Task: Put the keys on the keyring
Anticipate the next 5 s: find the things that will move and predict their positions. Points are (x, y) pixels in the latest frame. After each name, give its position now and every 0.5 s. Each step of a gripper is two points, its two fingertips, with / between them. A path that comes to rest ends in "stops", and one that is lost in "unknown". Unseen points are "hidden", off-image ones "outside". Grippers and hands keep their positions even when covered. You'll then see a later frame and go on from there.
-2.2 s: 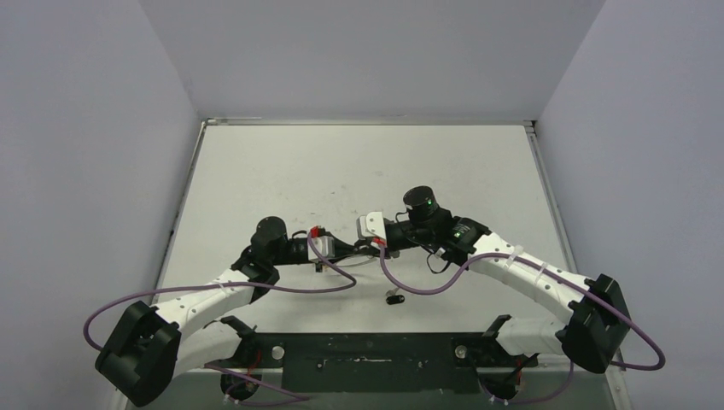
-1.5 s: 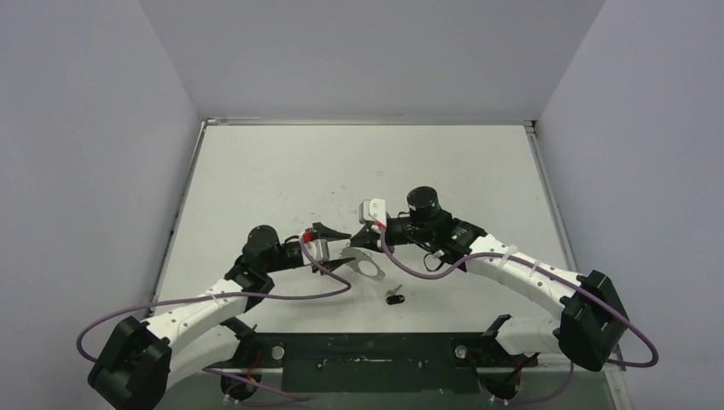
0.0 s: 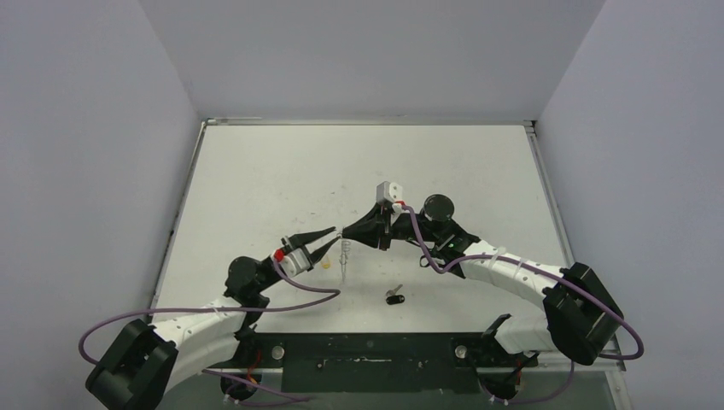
metal keyring plate: (344, 259) (346, 259) (349, 257) (352, 255) (352, 256) (350, 253) (347, 243) (343, 233) (342, 231) (346, 233) (349, 236)
robot's left gripper: (337, 229)/(340, 234) (339, 230)/(343, 237) (341, 231)/(345, 239) (342, 231)/(344, 236) (342, 228)/(345, 234) (344, 227)/(344, 227) (342, 217)/(342, 217) (342, 209)/(342, 209) (346, 216)/(346, 216) (351, 220)/(351, 220) (351, 221)/(351, 221)
robot's right gripper: (342, 233)/(342, 233) (342, 233)/(342, 233) (342, 233)/(342, 233) (343, 234)/(343, 234) (344, 233)/(344, 233) (344, 232)/(344, 232) (345, 220)/(345, 220) (342, 215)/(343, 210) (353, 228)/(358, 211) (356, 232)/(359, 213) (356, 230)/(357, 217)

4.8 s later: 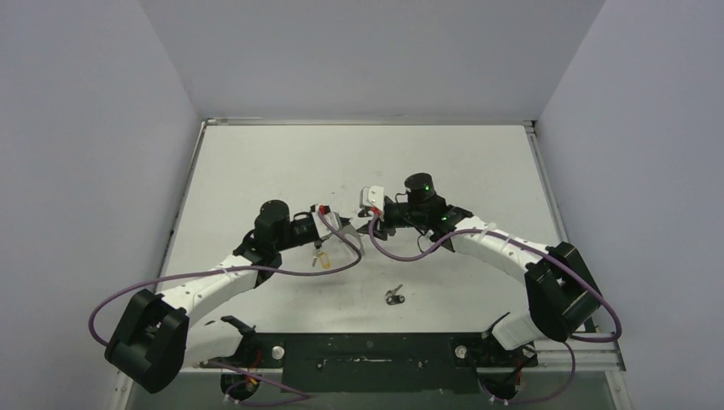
metal keyring plate: (350, 236) (347, 236) (351, 236) (354, 238) (349, 238) (351, 238) (351, 237) (352, 238) (355, 250) stops
robot's left gripper: (351, 221)/(351, 221) (352, 222)/(352, 222) (352, 222)/(352, 222) (352, 222)/(352, 222) (353, 223)/(353, 223) (353, 223)/(353, 223) (353, 221)/(353, 221) (338, 217)/(346, 232) (347, 226)/(350, 236) (355, 228)/(356, 231) (356, 229)/(356, 229)
robot's right gripper: (357, 229)/(357, 217) (355, 224)/(356, 207) (352, 227)/(351, 217) (350, 224)/(350, 223) (352, 222)/(352, 218) (351, 226)/(351, 221) (350, 225)/(350, 225) (355, 232)/(355, 232) stops

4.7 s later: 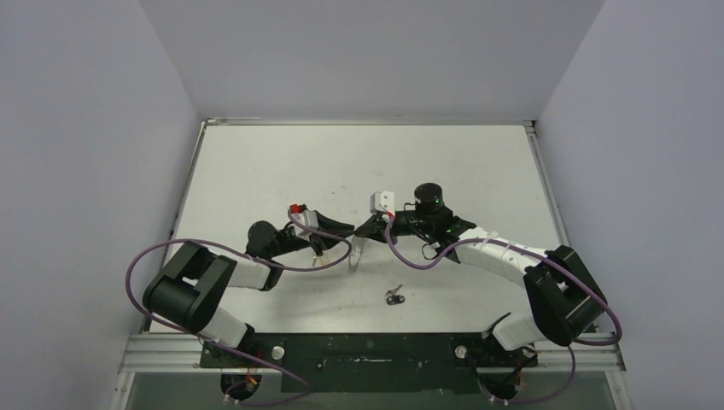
metal keyring plate: (356, 253) (356, 252) (353, 244) (331, 234) (317, 238) (314, 242) (314, 242) (313, 242) (312, 242) (312, 244) (320, 243)
robot's left gripper: (356, 228)/(356, 229) (356, 228)/(356, 228) (352, 228)/(352, 228) (330, 214)/(330, 214) (310, 223)/(310, 223) (304, 223)/(304, 223) (304, 224)/(304, 224) (304, 224)/(304, 224) (303, 225)/(303, 225) (313, 227)/(313, 227) (317, 227)/(317, 227)
robot's right gripper: (355, 233)/(355, 233) (355, 233)/(355, 233) (357, 241)/(363, 206) (371, 209)/(393, 188) (374, 240)/(399, 226) (380, 294)/(396, 278) (384, 301)/(394, 290) (386, 301)/(388, 298) (394, 291)/(394, 291) (397, 273)/(397, 273) (391, 290)/(401, 282)

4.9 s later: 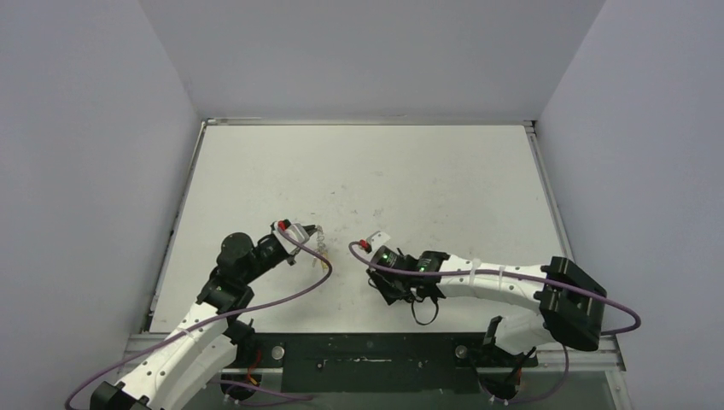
metal keyring plate: (319, 243) (321, 242) (326, 245) (333, 249) (340, 252) (345, 254) stops
black-headed key: hidden hidden hidden hidden (380, 270) (362, 262) (354, 258) (351, 253) stops
robot's left gripper: (317, 227)/(317, 227) (317, 227)/(317, 227) (317, 227)/(317, 227) (324, 233)/(324, 233) (341, 243)/(341, 243) stops
robot's right gripper: (388, 291)/(399, 283) (396, 290)/(405, 282) (398, 287)/(398, 286) (400, 266)/(400, 266) (384, 262)/(384, 262) (364, 256)/(364, 256) (353, 251)/(353, 251) (352, 245)/(352, 245) (351, 247)/(351, 247) (355, 241)/(355, 241) (356, 241)/(356, 241)

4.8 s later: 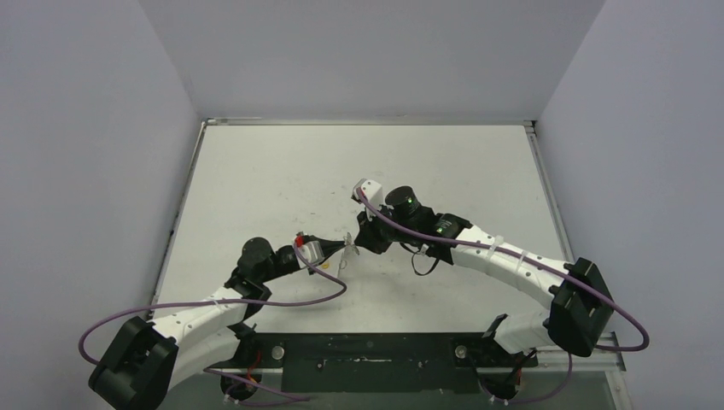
metal keyring plate: (345, 254) (346, 254) (345, 255) (346, 256) (346, 256) (347, 257) (347, 257) (347, 258) (361, 265) (369, 269) (375, 271)
robot's left gripper: (346, 244)/(346, 244) (346, 244)/(346, 244) (346, 243)/(346, 243) (346, 243)/(346, 243) (346, 243)/(346, 243) (346, 243)/(346, 243) (346, 243)/(346, 243) (346, 243)/(346, 243) (343, 236)/(348, 250) (354, 243)/(356, 252) (369, 252)/(370, 259)
robot's right gripper: (356, 241)/(356, 241) (357, 244)/(357, 244) (349, 259)/(366, 236) (356, 259)/(367, 230) (353, 244)/(355, 224) (349, 255)/(349, 247) (348, 253)/(348, 245) (347, 246)/(347, 246) (360, 242)/(360, 242) (379, 253)/(379, 253) (376, 257)/(376, 257)

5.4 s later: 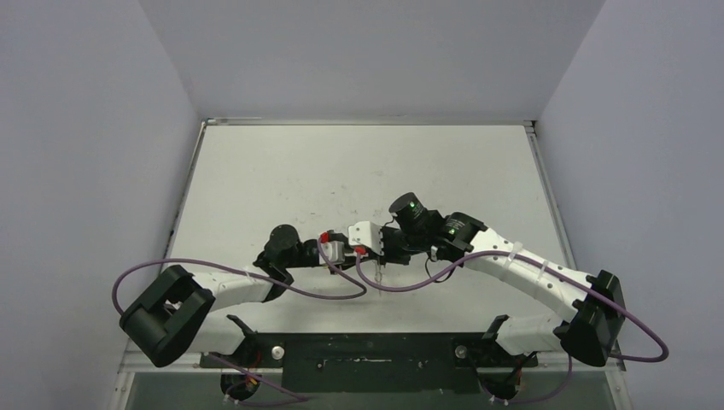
metal keyring plate: (379, 273) (376, 270) (372, 263) (372, 261) (370, 261) (367, 261) (364, 252) (358, 233) (352, 223) (344, 224) (338, 225)
black-headed key: hidden hidden hidden hidden (377, 256) (378, 256) (372, 246) (364, 226) (358, 215) (352, 217) (348, 219)
robot's left gripper: (375, 252)/(375, 256) (375, 253)/(375, 253) (369, 245)/(369, 245) (369, 241)/(369, 241) (367, 240)/(367, 240) (366, 241)/(366, 241) (355, 221)/(355, 221) (346, 193)/(346, 193) (349, 202)/(349, 202) stops
robot's right gripper: (375, 257)/(375, 257) (375, 255)/(375, 255) (368, 248)/(369, 237) (366, 245)/(368, 232) (371, 234)/(373, 224) (367, 236)/(368, 226) (367, 230)/(371, 213) (370, 201)/(376, 187) (351, 212)/(353, 199) (348, 210)/(348, 206) (348, 210)/(349, 204)

